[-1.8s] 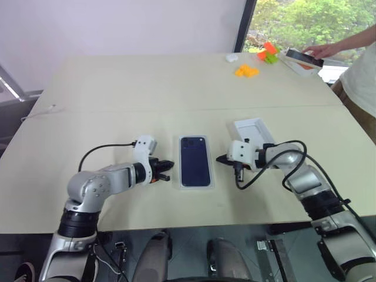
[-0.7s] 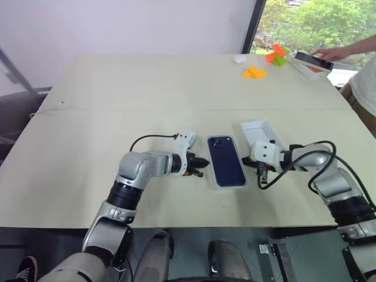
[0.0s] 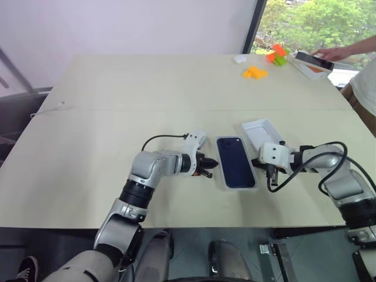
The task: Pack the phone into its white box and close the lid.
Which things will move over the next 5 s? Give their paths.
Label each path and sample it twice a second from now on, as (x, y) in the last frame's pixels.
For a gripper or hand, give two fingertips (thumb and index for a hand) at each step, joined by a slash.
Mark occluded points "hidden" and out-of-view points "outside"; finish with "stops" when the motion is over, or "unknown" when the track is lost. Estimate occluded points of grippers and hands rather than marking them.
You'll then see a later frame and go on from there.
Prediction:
dark blue phone: (236, 162) (233, 162) (232, 162) (233, 162) (235, 162) (233, 162) (232, 162) stops
white box base: (236, 163) (234, 163) (233, 163) (234, 163) (236, 163) (234, 163) (233, 163) stops
white box lid with phone picture: (268, 142) (265, 142) (264, 142) (266, 143) (266, 143) (263, 141) (262, 139) (228, 106) (192, 144) (197, 154) (200, 156)
left gripper: (219, 163)/(217, 162) (214, 152)/(213, 151) (198, 146)/(187, 140) (174, 151)/(159, 137) (167, 156)/(153, 138) (169, 154)/(155, 138) (170, 152)/(155, 137) (169, 149)/(153, 136) (169, 147)/(153, 135) (180, 159)/(170, 149) (186, 158)/(179, 151)
right gripper: (251, 162)/(252, 160) (249, 148)/(251, 147) (244, 145)/(253, 131) (243, 150)/(256, 129) (246, 152)/(258, 132) (249, 155)/(263, 135) (251, 150)/(255, 145) (224, 116)/(227, 115) (190, 152)/(193, 151) (193, 157)/(196, 158) (194, 159)/(197, 159)
human hand: (324, 60)/(311, 54) (319, 57)/(307, 52) (317, 56)/(304, 50) (317, 56)/(305, 50) (317, 56)/(305, 50) (315, 55)/(303, 49) (314, 56)/(301, 50) (313, 55)/(301, 49) (311, 55)/(299, 49) stops

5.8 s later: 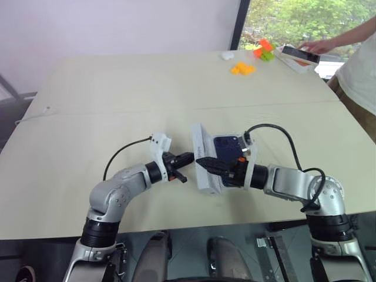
white box lid with phone picture: (206, 159) (210, 160) (213, 160) (220, 161) (223, 163) (225, 165) (227, 166) (229, 165) (231, 164) (234, 163) (236, 162)
left gripper: (195, 156)/(193, 154) (200, 154)/(198, 153) (204, 152)/(202, 151) (211, 151)/(208, 150) (204, 154)/(202, 153) (198, 157)/(196, 156) (196, 165)/(194, 164) (205, 167)/(203, 166) (212, 167)/(210, 165) (214, 163)/(212, 161) (216, 159)/(215, 157)
right gripper: (196, 160)/(199, 161) (212, 155)/(216, 153) (232, 147)/(237, 141) (247, 154)/(250, 143) (247, 150)/(250, 143) (248, 146)/(249, 142) (246, 146)/(248, 145) (245, 152)/(246, 151) (246, 155)/(247, 153) (250, 152)/(251, 151) (253, 150)/(255, 149)
human hand: (311, 53)/(298, 48) (313, 54)/(300, 48) (317, 54)/(304, 48) (318, 55)/(305, 48) (317, 55)/(305, 49) stops

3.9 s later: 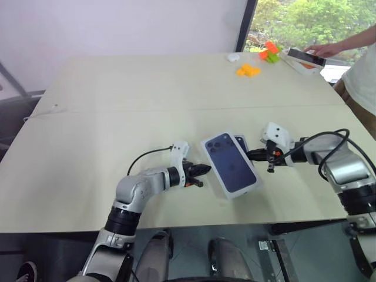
white box lid with phone picture: (231, 164) (233, 163) (236, 162) (239, 162) (237, 162) (234, 163) (234, 162) (237, 160) stops
left gripper: (211, 167)/(210, 166) (214, 163)/(212, 162) (216, 159)/(214, 158) (218, 158)/(216, 156) (216, 162)/(215, 160) (214, 166)/(213, 164) (215, 167)/(213, 165) (217, 163)/(215, 161) (217, 159)/(216, 157) stops
right gripper: (245, 155)/(246, 154) (249, 153)/(250, 152) (253, 151)/(254, 149) (254, 151)/(255, 150) (253, 152)/(254, 151) (252, 152)/(253, 151) (251, 154)/(252, 153) (252, 154)/(253, 152) (253, 152)/(254, 151) (254, 155)/(256, 153) (256, 157)/(257, 156)

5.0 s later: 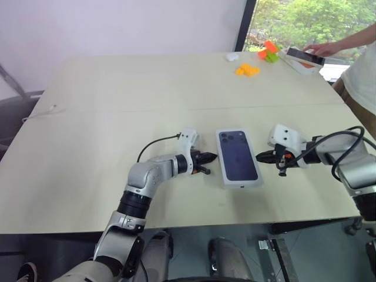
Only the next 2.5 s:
left gripper: (217, 156)/(216, 155) (220, 149)/(218, 148) (222, 143)/(221, 141) (232, 154)/(230, 153) (217, 145)/(215, 143) (165, 157)/(150, 141)
right gripper: (256, 157)/(257, 156) (253, 155)/(254, 153) (250, 152)/(251, 150) (244, 164)/(246, 163) (233, 150)/(234, 149) (242, 149)/(247, 122)

